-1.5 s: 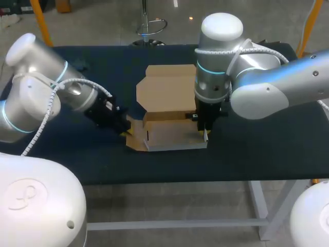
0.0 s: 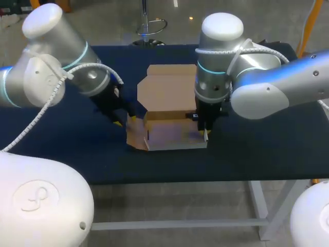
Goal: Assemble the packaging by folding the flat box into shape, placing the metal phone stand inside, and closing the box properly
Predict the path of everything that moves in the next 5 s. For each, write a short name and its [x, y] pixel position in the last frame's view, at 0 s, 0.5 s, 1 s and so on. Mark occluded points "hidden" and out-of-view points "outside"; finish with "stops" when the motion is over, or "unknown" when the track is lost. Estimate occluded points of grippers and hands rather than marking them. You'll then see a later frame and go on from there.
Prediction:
robot's left gripper: [126, 119] [109, 125] [111, 132] [118, 134] [126, 133] [133, 130] [138, 127] [143, 129] [147, 129] [149, 129] [149, 126]

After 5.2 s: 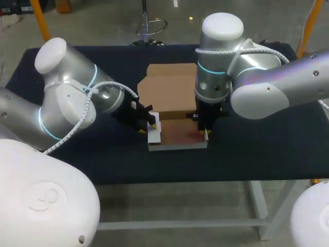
cardboard box: [174, 107] [173, 107] [173, 107] [173, 107] [173, 107] [172, 107] [173, 107] [172, 106] [170, 105] [165, 104] [162, 104]
robot's left gripper: [149, 127] [148, 126] [146, 127] [146, 129] [147, 130] [147, 131] [147, 130] [146, 130] [143, 129] [138, 127] [134, 127]
robot's right gripper: [206, 131] [206, 131] [206, 131] [206, 131] [206, 131] [204, 131] [204, 128] [212, 126] [218, 129] [229, 133] [235, 134]

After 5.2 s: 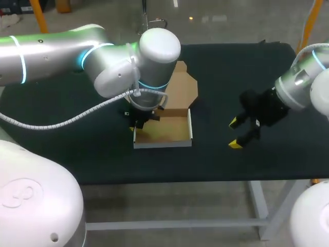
robot's left gripper: [134, 127] [137, 127] [137, 128] [140, 125] [128, 124] [110, 122] [98, 120] [89, 114] [85, 112] [83, 110] [80, 111]
robot's right gripper: [234, 134] [232, 133] [231, 133] [232, 132] [235, 130] [247, 129] [262, 126] [274, 118] [280, 115] [283, 116] [283, 114]

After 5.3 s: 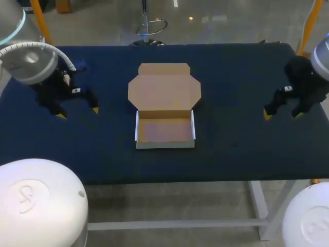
robot's left gripper: [79, 111] [77, 109] [80, 109] [83, 107] [83, 107] [83, 106] [86, 101] [86, 94] [87, 88] [86, 83] [85, 79]

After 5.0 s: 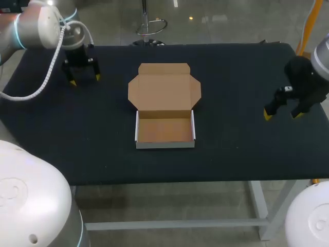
robot's left gripper: [85, 79] [82, 75] [81, 73] [80, 70] [80, 68] [80, 66] [79, 64] [78, 63] [78, 62] [78, 62] [76, 60]

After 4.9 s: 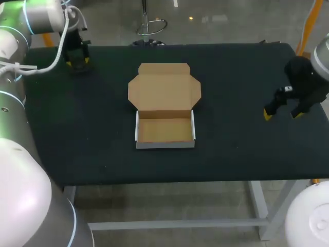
dark metal phone stand: [78, 62] [72, 63] [72, 67] [72, 76] [79, 85] [89, 91] [96, 97] [103, 102] [115, 108] [133, 119] [150, 127]
robot's left gripper: [77, 60] [72, 62] [71, 66] [73, 75] [79, 82] [88, 86] [94, 89] [101, 94] [113, 100] [134, 111] [153, 119]
robot's right gripper: [283, 114] [283, 114] [274, 109] [271, 111] [263, 112] [256, 118] [245, 121] stops

